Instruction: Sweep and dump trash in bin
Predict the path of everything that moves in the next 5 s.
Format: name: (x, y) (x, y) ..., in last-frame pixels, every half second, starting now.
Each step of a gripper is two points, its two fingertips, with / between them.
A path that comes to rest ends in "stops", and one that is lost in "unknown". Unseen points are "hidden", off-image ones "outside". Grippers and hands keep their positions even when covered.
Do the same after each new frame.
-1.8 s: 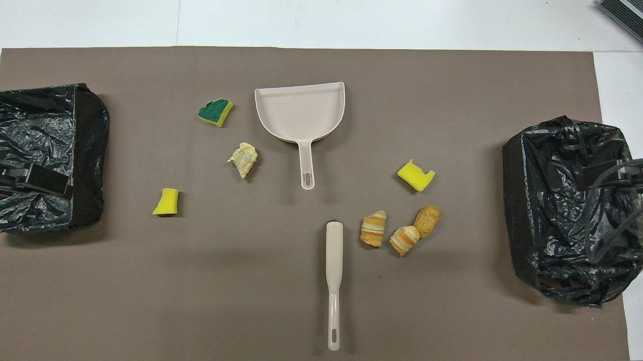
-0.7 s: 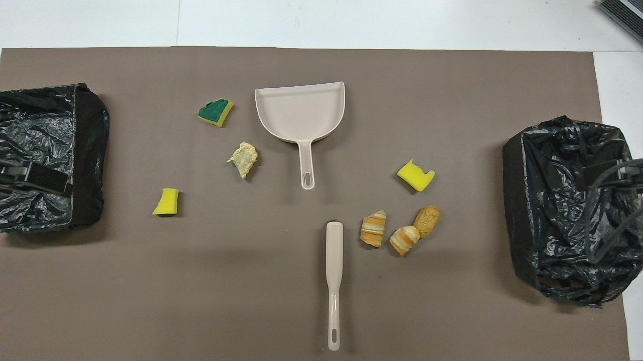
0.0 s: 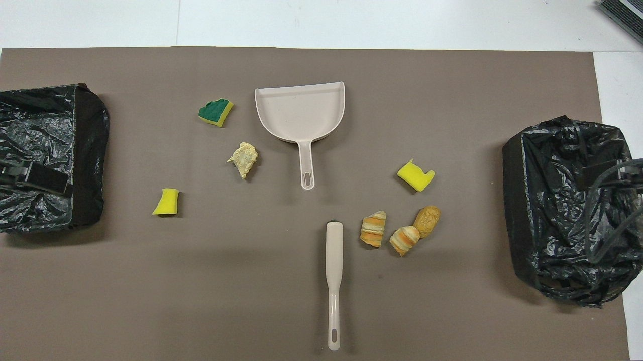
beige hand brush: (334, 281) (334, 281) (334, 281) (334, 281) (334, 281) (334, 281) (334, 281) (334, 281) (332, 281) (324, 279) (290, 272)
robot's left gripper: (65, 191)/(10, 188) (69, 191)/(13, 188) (99, 187)/(47, 182) (195, 185)/(150, 184) (274, 225)/(231, 224) (330, 277)/(290, 273) (349, 308)/(310, 300) (354, 314)/(322, 308) (344, 308)/(330, 306) (326, 306)/(315, 305) (286, 300)/(275, 300)
robot's right gripper: (637, 185)/(580, 183) (637, 185)/(580, 183) (637, 185)/(580, 183) (637, 185)/(580, 183) (637, 185)/(580, 183) (635, 186)/(580, 184) (630, 188)/(574, 187) (572, 173)/(518, 176) (423, 151)/(376, 147) (345, 147)/(304, 144) (328, 157)/(291, 158)

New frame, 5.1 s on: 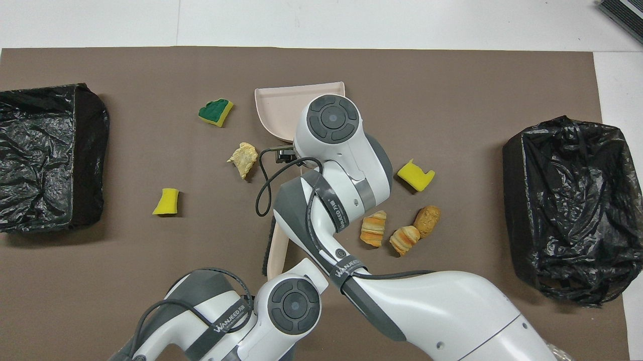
beige dustpan: (300, 118) (297, 117) (307, 114) (328, 135) (337, 154) (322, 162) stops
beige hand brush: (274, 269) (245, 265) (223, 258) (171, 225) (142, 205) (176, 215) (196, 214) (254, 196) (288, 194) (265, 173) (205, 148)
pale pastry scrap: (243, 159) (243, 159) (243, 159) (243, 159) (243, 159) (243, 159) (243, 159) (273, 155) (310, 154) (323, 154) (323, 154)
small yellow sponge piece: (167, 203) (167, 203) (167, 203) (167, 203) (169, 204) (193, 210) (214, 210) (270, 197) (299, 196) (300, 187) (294, 182)
robot's left gripper: (276, 302)/(265, 301) (244, 301)/(233, 300) (205, 281)/(193, 281) (154, 244)/(141, 244) (141, 232)/(130, 233) (179, 241)/(168, 242) (235, 229)/(225, 231) (277, 224)/(268, 225) (311, 226)/(301, 227) (286, 204)/(276, 208) (205, 175)/(195, 179)
robot's right gripper: (324, 158)/(288, 160) (312, 160)/(300, 162) (347, 146)/(335, 151) (397, 147)/(391, 159) (384, 161)/(383, 173) (376, 160)/(374, 172) (373, 161)/(371, 173) stops

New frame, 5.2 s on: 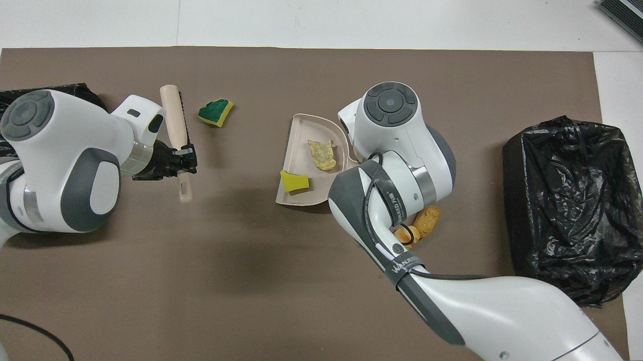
beige dustpan: (318, 162) (318, 162) (318, 162) (318, 162) (317, 162) (313, 160) (313, 148) (314, 150) (323, 166) (320, 168) (325, 164)
beige hand brush: (179, 138) (194, 124) (240, 145) (277, 171) (257, 163) (242, 162) (246, 171) (249, 167) (252, 170) (270, 188) (268, 188)
green and yellow sponge piece: (215, 112) (225, 113) (267, 124) (308, 157) (286, 167) (275, 166) (267, 160) (272, 158) (281, 160) (293, 164) (329, 170)
small yellow sponge piece: (294, 182) (294, 182) (296, 183) (303, 188) (302, 189) (296, 186) (294, 175) (293, 177) (308, 193) (305, 195) (313, 195)
robot's left gripper: (187, 161)/(177, 164) (196, 150)/(187, 151) (237, 173)/(227, 172) (277, 205)/(268, 203) (251, 190)/(241, 189) (245, 191)/(235, 192) (254, 201)/(244, 203) (257, 193)/(246, 195) (247, 193)/(237, 195) (284, 220)/(274, 221) (272, 210)/(262, 212)
robot's right gripper: (371, 163)/(368, 175) (371, 164)/(368, 176) (371, 165)/(368, 177) (371, 165)/(368, 177) (371, 165)/(368, 177) (365, 163)/(362, 174) (370, 154)/(368, 165) (382, 161)/(381, 173) (374, 167)/(373, 179) stops

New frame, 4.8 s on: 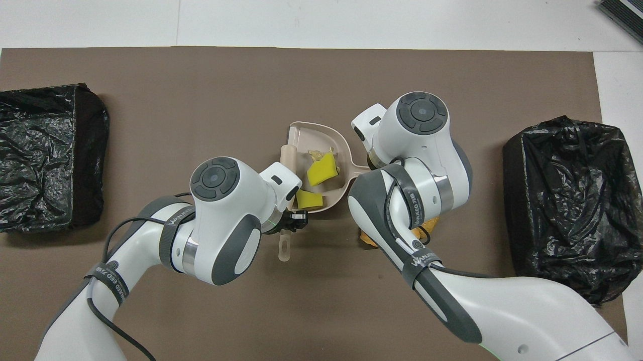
beige dustpan: (320, 168) (332, 159) (355, 151) (413, 150) (539, 181) (614, 199) (618, 202) (607, 188) (566, 145) (486, 112) (414, 106)
beige hand brush: (287, 199) (247, 176) (223, 164) (233, 178) (279, 246) (308, 288) (310, 296) stops
green and yellow sponge piece: (321, 169) (336, 171) (362, 171) (421, 171) (550, 198) (624, 212) (593, 214) (547, 217) (547, 217) hidden (547, 217)
pale pastry scrap: (323, 162) (338, 153) (363, 145) (419, 143) (543, 172) (608, 189) (578, 192) (539, 193) (539, 193) hidden hidden
small yellow sponge piece: (308, 200) (318, 190) (339, 185) (396, 187) (527, 216) (601, 232) (584, 236) (553, 242) (553, 242) hidden (553, 242)
robot's left gripper: (290, 223)/(280, 224) (249, 194)/(239, 196) (232, 194)/(221, 197) (270, 237)/(259, 240) (302, 295)/(291, 297) (321, 321)/(310, 322) (320, 326)/(310, 328) (319, 325)/(308, 327) (320, 322)/(298, 326) (307, 291)/(268, 299) (251, 234)/(212, 240)
robot's right gripper: (373, 167)/(372, 179) (378, 163)/(376, 175) (434, 157)/(432, 171) (554, 157)/(555, 172) outside outside outside outside outside/(632, 198) (526, 156)/(511, 166) (438, 160)/(423, 164)

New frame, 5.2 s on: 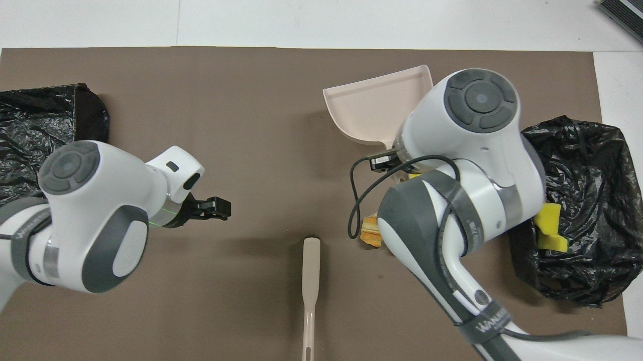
beige dustpan: (385, 108) (343, 119) (310, 135) stops
beige hand brush: (310, 297) (310, 297) (310, 297) (310, 297) (310, 297) (310, 297) (310, 297) (310, 297) (310, 297) (311, 295) (346, 276)
robot's left gripper: (223, 213)/(183, 219) (150, 187)/(105, 189) (102, 185)/(51, 184) (94, 171)/(41, 172) (89, 161)/(35, 162) stops
robot's right gripper: (396, 163)/(381, 166) (327, 175)/(314, 175) (308, 182)/(296, 181) (319, 176)/(289, 176) (362, 172)/(320, 176) (353, 251)/(308, 255) (341, 321)/(299, 324) (331, 339)/(294, 342) (319, 338)/(301, 339) (317, 337)/(306, 338) (365, 322)/(352, 323)

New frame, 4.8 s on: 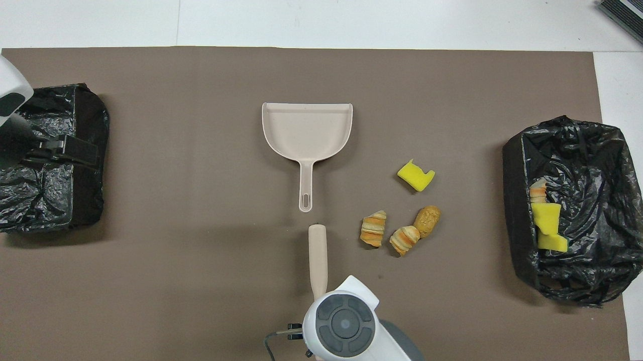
beige dustpan: (307, 135) (307, 135) (307, 135) (307, 135) (307, 135) (307, 135) (303, 133) (298, 131) (272, 125) (275, 132) (284, 143)
beige hand brush: (320, 287) (399, 253) (440, 228) (470, 194) (465, 189) (468, 201) (467, 226) (465, 251) (440, 248) (445, 258) (450, 264)
notched yellow sponge piece: (416, 175) (416, 175) (416, 175) (416, 175) (416, 175) (398, 180) stops
small golden bread roll: (426, 221) (426, 221) (426, 221) (426, 221) (426, 221) (426, 221) (426, 221) (426, 221) (414, 221) stops
striped croissant piece: (405, 240) (405, 240) (405, 240) (405, 240) (405, 240) (405, 240) (405, 240) (405, 240) (395, 248) stops
robot's left gripper: (93, 162)/(39, 163) (94, 162)/(40, 163) (96, 163)/(42, 163) (181, 154)/(134, 154) (289, 172)/(250, 173) (318, 192)/(281, 194) (316, 194)/(296, 195) (292, 183)/(280, 184) (254, 178)/(241, 175) (223, 176)/(215, 167) (222, 181)/(220, 168)
robot's right gripper: (344, 325)/(332, 325) (418, 297)/(405, 299) (493, 249)/(480, 252) (491, 222)/(480, 226) (465, 228)/(455, 232) (487, 238)/(475, 242) (493, 291)/(481, 293) (458, 289)/(447, 290) (440, 294)/(428, 294) (463, 314)/(451, 314) (467, 302)/(456, 304)

